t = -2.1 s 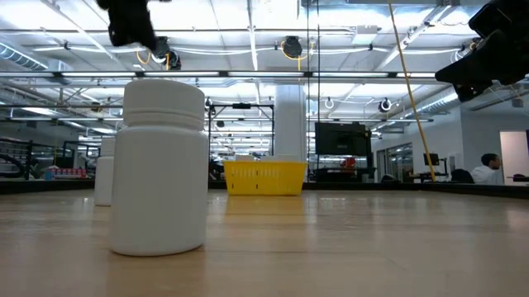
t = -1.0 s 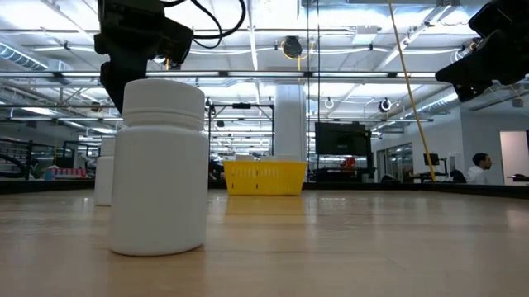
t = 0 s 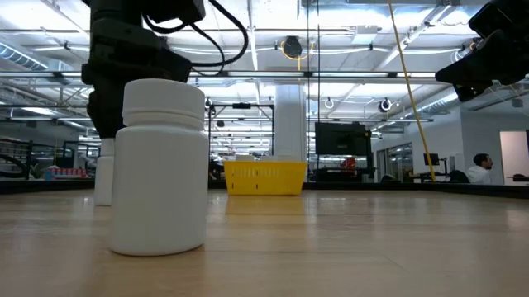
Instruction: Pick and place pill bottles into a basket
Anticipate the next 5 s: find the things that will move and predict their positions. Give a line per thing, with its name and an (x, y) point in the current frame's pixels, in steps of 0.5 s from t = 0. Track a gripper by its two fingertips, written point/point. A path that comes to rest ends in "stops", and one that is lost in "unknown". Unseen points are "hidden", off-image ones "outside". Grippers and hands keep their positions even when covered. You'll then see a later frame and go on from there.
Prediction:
white pill bottle: (114, 172) (114, 172) (124, 171) hidden hidden hidden hidden (246, 103) (261, 137) (260, 140) (260, 156)
robot's left gripper: (117, 159)/(121, 144) (111, 167)/(112, 153) (117, 164)/(119, 157) (130, 162)/(132, 156) (133, 162)/(133, 156) (154, 140)/(159, 132) (210, 106)/(217, 95) (236, 102)/(244, 94) (253, 132)/(260, 128) (251, 135)/(258, 132) (251, 151)/(258, 148)

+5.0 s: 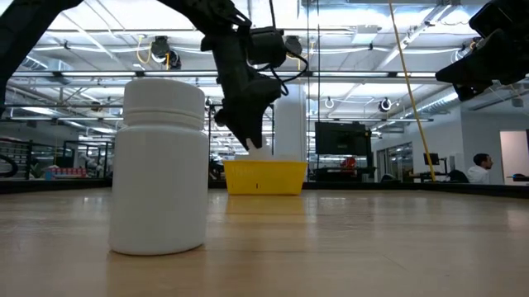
white pill bottle: (260, 156) (259, 169) (259, 176) (259, 177) (259, 177) (259, 177) (259, 177) (259, 177) (259, 177) (257, 179) (252, 180)
robot's left gripper: (251, 151)/(258, 148) (258, 150)/(264, 147) (254, 151)/(256, 149) (254, 166)/(260, 162) (259, 167)/(264, 163) (259, 164)/(262, 160) (261, 162)/(264, 159) (268, 164)/(271, 161) (264, 176)/(267, 175) (263, 171)/(266, 170) (259, 172)/(263, 170)

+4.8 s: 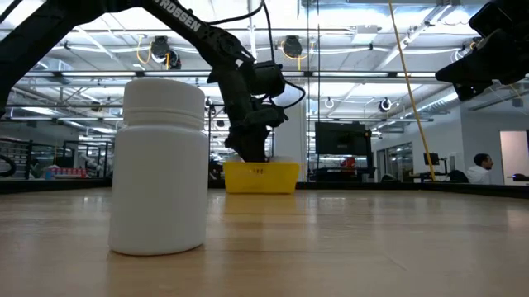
white pill bottle: (254, 180) (250, 181) (250, 181) (250, 181) (245, 181) (240, 181) (239, 181) (240, 181) (237, 181) stops
yellow plastic basket: (260, 177) (256, 177) (256, 177) (256, 177) (251, 177) (246, 177) (245, 177) (247, 177) (244, 177) stops
white pill bottle: (282, 173) (278, 173) (278, 173) (278, 173) (274, 173) (270, 173) (270, 172) (271, 172) (269, 172) stops
robot's left gripper: (260, 173)/(263, 172) (260, 171)/(264, 170) (257, 178)/(261, 177) (251, 182)/(254, 180) (252, 180)/(254, 177) (247, 180)/(247, 175) (245, 183)/(244, 180) (250, 182)/(249, 180) (251, 179)/(251, 178) (233, 170)/(233, 169) (225, 172)/(223, 170)

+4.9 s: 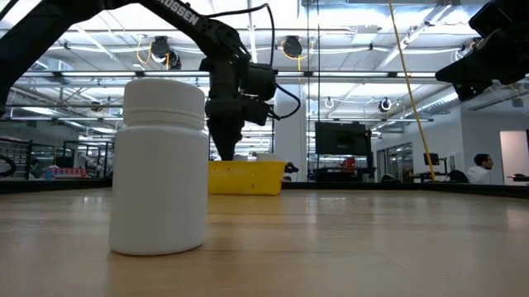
white pill bottle: (235, 181) (230, 181) (228, 181) (228, 179) (228, 173) (226, 147) (231, 94) (242, 40) (247, 27) (249, 25) (250, 23)
robot's left gripper: (227, 170)/(226, 168) (219, 177)/(216, 174) (222, 187)/(220, 185) (219, 189)/(216, 188) (223, 177)/(221, 176) (220, 159)/(218, 157) (228, 109)/(227, 99) (244, 51)/(244, 35) (245, 45)/(245, 27) (249, 42)/(249, 23) (250, 41)/(250, 22)
robot's right gripper: (437, 76)/(437, 76) (437, 76)/(437, 76) (437, 76)/(437, 76) (437, 76)/(437, 76) (437, 76)/(437, 76) (437, 76)/(437, 76) (433, 69)/(433, 69) outside (401, 7)/(401, 7) (383, 47)/(383, 47) (314, 2)/(315, 4)

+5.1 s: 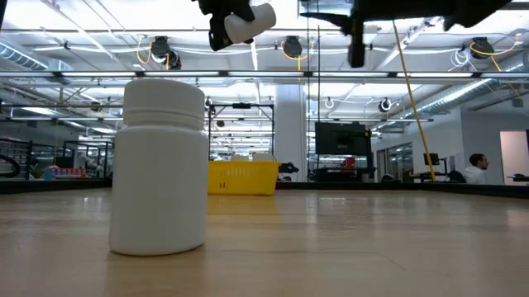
white pill bottle: (250, 23) (249, 28) (248, 30) (249, 40) (251, 51) (255, 63) (257, 85) (245, 114) (236, 133) (239, 146) (242, 160)
robot's left gripper: (250, 41)/(250, 22) (248, 45)/(248, 28) (248, 47)/(248, 31) (247, 54)/(249, 38) (229, 70)/(233, 56) (205, 74)/(209, 59) (188, 87)/(195, 57) (184, 85)/(192, 54) stops
robot's right gripper: (302, 4)/(303, 12) outside/(275, 41) (251, 4)/(257, 43) (253, 18)/(256, 37) (255, 30)/(259, 48) (259, 52)/(264, 69) (267, 68)/(276, 79) (238, 99)/(248, 108) (236, 125)/(245, 132) (243, 134)/(251, 138) (240, 151)/(248, 154)

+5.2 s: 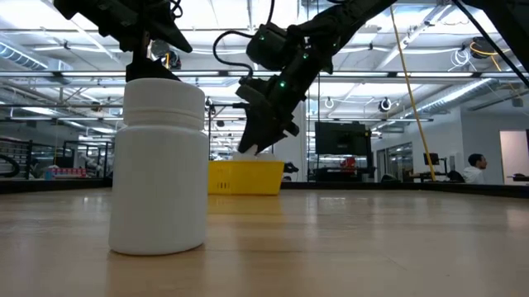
robot's left gripper: (184, 85)/(191, 53) (184, 85)/(191, 53) (184, 85)/(191, 53) (183, 85)/(189, 54) (187, 90)/(192, 56) (195, 97)/(194, 56) (201, 87)/(193, 28) (174, 73)/(158, 11) (167, 47)/outside (202, 71)/outside (187, 114)/(170, 49)
robot's right gripper: (241, 151)/(248, 154) (237, 154)/(246, 157) (235, 153)/(246, 157) (233, 135)/(243, 141) (239, 58)/(251, 75) (331, 53)/(331, 53) (373, 60)/(373, 60) (402, 83)/(402, 83) (409, 92)/(409, 92) stops

